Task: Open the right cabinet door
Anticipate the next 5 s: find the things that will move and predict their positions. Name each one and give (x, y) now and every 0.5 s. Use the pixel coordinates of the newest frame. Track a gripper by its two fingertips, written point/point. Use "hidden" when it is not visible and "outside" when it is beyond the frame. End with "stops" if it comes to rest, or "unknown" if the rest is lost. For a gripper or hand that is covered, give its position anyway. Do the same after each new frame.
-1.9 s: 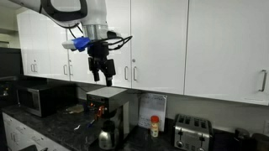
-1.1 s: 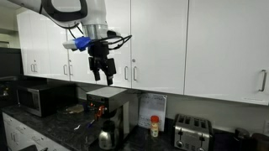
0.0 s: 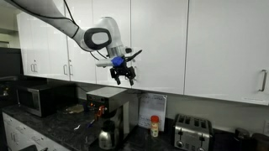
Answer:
gripper: (132, 85)/(120, 85) (137, 83)/(126, 83) (138, 82)/(127, 83) (138, 82)/(126, 83) (139, 79)/(128, 80) (143, 77)/(132, 78) (141, 76)/(131, 76) (137, 77)/(132, 77) (136, 78)/(134, 78) (135, 78)/(134, 78) (133, 79)/(132, 79)

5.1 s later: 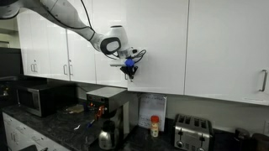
gripper: (133, 79)/(131, 79) (131, 80)/(130, 80) (131, 81)/(130, 81) (133, 83)/(132, 83) (134, 84)/(133, 84) (139, 75)/(132, 76) (141, 63)/(123, 63) (130, 63)/(112, 61) (123, 63)/(107, 61) (127, 57)/(113, 58) (129, 53)/(117, 58)

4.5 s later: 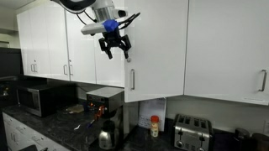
gripper: (127, 58)/(112, 59) (129, 53)/(117, 58) (133, 47)/(124, 55) (134, 44)/(127, 53) (134, 40)/(129, 51) (134, 36)/(130, 50) (133, 35)/(130, 51) (132, 35)/(129, 51) (126, 49)/(120, 60) (114, 60)/(107, 65) (104, 66)/(95, 68)

